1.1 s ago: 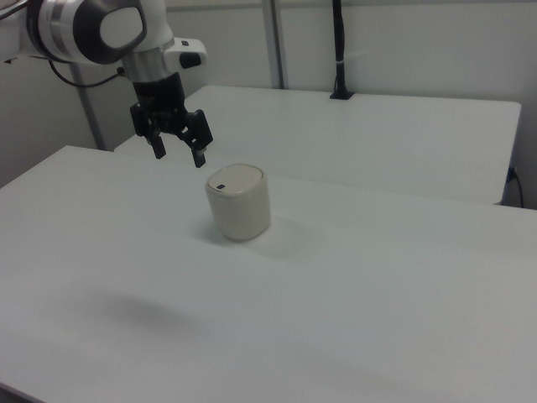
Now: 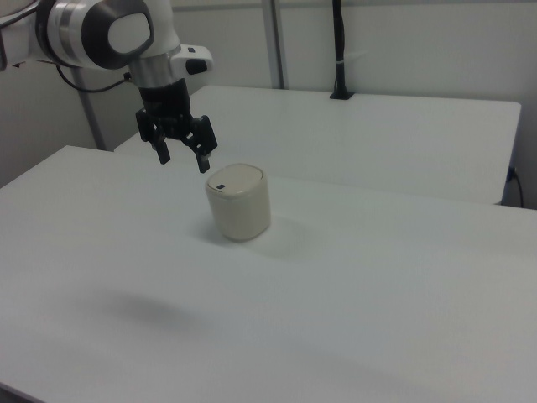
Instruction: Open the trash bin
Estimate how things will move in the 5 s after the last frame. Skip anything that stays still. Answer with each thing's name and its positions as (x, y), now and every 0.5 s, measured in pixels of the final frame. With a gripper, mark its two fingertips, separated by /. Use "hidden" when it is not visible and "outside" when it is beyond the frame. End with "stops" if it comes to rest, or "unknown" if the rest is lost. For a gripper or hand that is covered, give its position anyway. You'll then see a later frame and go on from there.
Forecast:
cream trash bin lid: (236, 178) (236, 178) (236, 178) (236, 178) (236, 178) (236, 178) (236, 178) (236, 178) (236, 178) (236, 176) (241, 163)
gripper: (205, 170)/(169, 162) (206, 174)/(170, 166) (211, 181)/(176, 174) (215, 172)/(200, 169) (228, 163)/(228, 163) (229, 173)/(228, 173) (227, 179)/(227, 179) (228, 182)/(228, 182) (228, 183)/(228, 183) (228, 183)/(228, 183) (226, 164)/(222, 164)

